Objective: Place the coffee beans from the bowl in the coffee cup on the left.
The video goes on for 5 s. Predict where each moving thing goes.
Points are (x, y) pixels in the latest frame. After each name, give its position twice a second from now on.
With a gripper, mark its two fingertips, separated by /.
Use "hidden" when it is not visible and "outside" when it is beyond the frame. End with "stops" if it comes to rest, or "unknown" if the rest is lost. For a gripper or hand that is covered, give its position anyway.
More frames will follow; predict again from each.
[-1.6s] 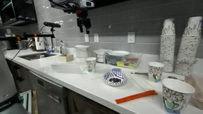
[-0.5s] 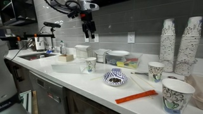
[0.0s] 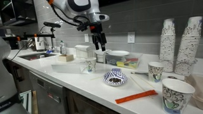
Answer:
blue and white patterned paper bowl: (115, 78) (115, 78) (115, 78) (115, 78) (115, 78) (115, 77) (115, 75) (110, 62) (100, 50) (88, 47) (82, 46)
pile of dark coffee beans: (115, 80) (115, 80) (115, 80) (115, 80) (115, 80) (115, 79) (115, 78) hidden hidden hidden (83, 48)
gripper: (104, 50)/(98, 49) (109, 64)/(103, 62) (110, 71)/(104, 67) (112, 73)/(107, 70) (112, 76)/(108, 74) (111, 75)/(110, 74) (111, 72)/(110, 72) (107, 62)/(106, 62) (96, 48)/(96, 49) (86, 46)/(85, 46) (80, 45)/(80, 45)

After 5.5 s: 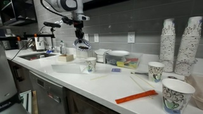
blue and white patterned paper bowl: (82, 45) (83, 46) (84, 45) (84, 44) (84, 46) (85, 47) (86, 48) (87, 48) (88, 49) (89, 49) (90, 48)
pile of dark coffee beans: (83, 48) (84, 49) (85, 49) (86, 48) (85, 50) (86, 51) (87, 52) (87, 52) (88, 53) (89, 53) (90, 53)
gripper: (80, 43)/(80, 42) (81, 43)/(81, 42) (82, 42)/(82, 42) (83, 41)/(82, 40) (83, 42)/(82, 42) (83, 42)/(83, 42) (84, 43)/(84, 42) (85, 43)/(85, 42) (86, 43)/(86, 42) (87, 43)/(87, 42) (88, 43)/(88, 42)

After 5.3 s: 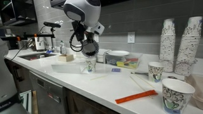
blue and white patterned paper bowl: (90, 48) (90, 48) (90, 48) (90, 47) (90, 46) (90, 45) (90, 44) (90, 43) (94, 46) (104, 54) (112, 68)
gripper: (88, 43)/(88, 42) (88, 42)/(88, 41) (88, 42)/(88, 41) (87, 41)/(87, 40) (88, 40)/(88, 39) (88, 38)/(88, 37) (88, 38)/(87, 37) (87, 37)/(87, 37) (91, 41)/(91, 41) (100, 50)/(100, 49) (108, 66)/(107, 65)

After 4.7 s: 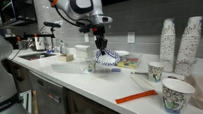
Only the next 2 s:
blue and white patterned paper bowl: (107, 57) (115, 71) (122, 77) (123, 83) (123, 85)
gripper: (103, 55)/(103, 55) (111, 69)/(110, 68) (117, 74)/(116, 73) (118, 78)/(116, 77) (111, 63)/(106, 61)

